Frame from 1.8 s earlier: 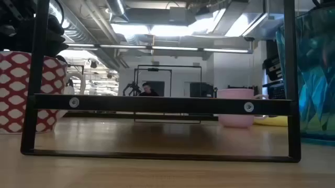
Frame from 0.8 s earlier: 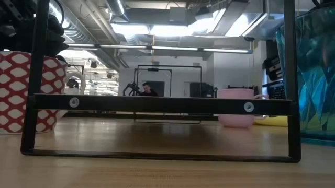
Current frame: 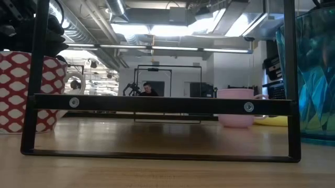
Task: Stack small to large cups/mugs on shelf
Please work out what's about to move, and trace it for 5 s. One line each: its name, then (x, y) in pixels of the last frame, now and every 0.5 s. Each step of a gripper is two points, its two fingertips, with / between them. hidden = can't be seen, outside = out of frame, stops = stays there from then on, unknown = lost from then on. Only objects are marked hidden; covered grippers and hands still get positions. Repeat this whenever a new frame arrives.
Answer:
robot's left gripper: (67, 47)/(64, 43) (67, 47)/(64, 43) (81, 47)/(79, 43) outside outside outside outside outside (61, 26)/(61, 23) (61, 5)/(61, 2) outside
robot's right gripper: (279, 54)/(279, 54) (278, 51)/(278, 51) outside outside outside outside outside outside outside outside outside

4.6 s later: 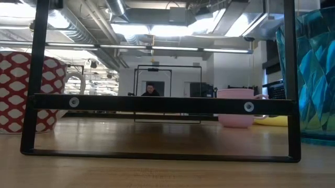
robot's left gripper: outside outside (41, 17)/(38, 12) (48, 44)/(46, 41) (46, 44)/(43, 41) (45, 55)/(42, 53) (48, 54)/(48, 50) (52, 53)/(52, 49) (52, 52)/(52, 49) (81, 43)/(84, 37) (92, 25)/(93, 17)

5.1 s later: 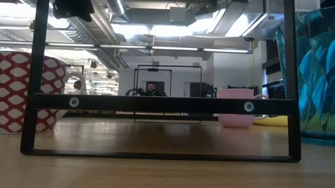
pink mug: (239, 108) (239, 108) (239, 108) (239, 108) (240, 106) (240, 105) (223, 73) (187, 70) (177, 80) (172, 85) (172, 85)
robot's left gripper: (90, 21)/(92, 14) (74, 26)/(75, 21) (69, 47)/(70, 42) (68, 48)/(70, 42) (68, 48)/(70, 42) (68, 49)/(69, 44) (69, 49)/(70, 44) (70, 49)/(71, 44) (69, 49)/(70, 45) (69, 49)/(70, 45) (53, 62)/(55, 58)
robot's right gripper: outside (240, 37)/(245, 42) (251, 82)/(257, 87) (239, 87)/(245, 94) (238, 96)/(242, 99) (241, 97)/(241, 97) (229, 60)/(229, 60) (181, 64)/(181, 64) (172, 79)/(173, 79) (171, 75)/(173, 77) (159, 18)/(161, 22)

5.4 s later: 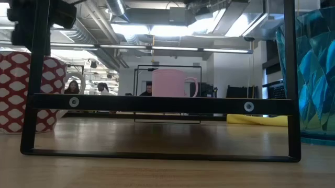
red and white patterned mug: (32, 92) (32, 92) (32, 92) (34, 90) (40, 78) (77, 45) (128, 36) (157, 37) (167, 42) (169, 55) (173, 61)
robot's left gripper: (46, 62)/(48, 57) (20, 53)/(24, 47) (19, 71)/(22, 68) (33, 81)/(35, 79) (35, 88)/(36, 88) (85, 33)/(85, 33) (133, 45)/(133, 44) (153, 47)/(153, 47) (167, 45)/(167, 44) (166, 61)/(166, 61) (170, 62)/(170, 62)
robot's right gripper: outside/(184, 1) (187, 1)/(189, 4) outside/(188, 3) outside/(188, 2) (187, 1)/(189, 4) (194, 7)/(196, 10) (205, 9)/(208, 12) (209, 12)/(212, 15) (211, 13)/(214, 16) stops

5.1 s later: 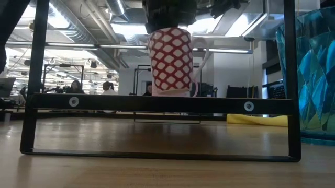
red and white patterned mug: (174, 61) (172, 67) (174, 72) stops
robot's left gripper: (171, 63)/(171, 62) (168, 68)/(169, 68) (171, 69)/(171, 68) (171, 70)/(171, 69) (170, 71)/(171, 70) (167, 64)/(167, 63) (164, 41)/(165, 39) (147, 15)/(147, 12) outside outside outside
robot's right gripper: (212, 14)/(215, 17) (213, 15)/(216, 17) (213, 15)/(216, 17) (213, 15)/(216, 17) (214, 15)/(216, 17) (214, 16)/(216, 18) (214, 16)/(217, 19) (224, 28)/(227, 32) (241, 34)/(244, 41) (283, 1)/(284, 12) (305, 35)/(306, 43)

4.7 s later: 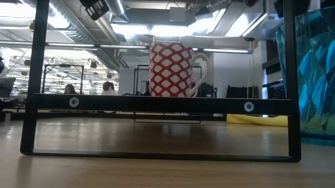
blue faceted tumbler: (321, 76) (317, 77) (313, 77) (311, 77) (311, 77) (314, 76) (312, 56) (272, 23) (208, 20) (170, 26) (170, 38)
robot's left gripper: outside (99, 1)/outside (101, 3)/outside (102, 5)/(100, 0) (102, 5)/(100, 0) (103, 7)/(101, 3) (104, 8)/(102, 4) (104, 9)/(102, 5) (105, 10)/(103, 6) (104, 11)/(102, 7) (100, 12)/(98, 9)
robot's right gripper: (299, 18)/(300, 26) (318, 48)/(318, 54) (284, 20)/(285, 31) (297, 30)/(297, 35) (299, 47)/(299, 52) (297, 62)/(297, 67) (311, 58)/(311, 59) (285, 9)/(285, 9) (210, 9)/(210, 10) (184, 7)/(185, 8) (182, 18)/(182, 19)

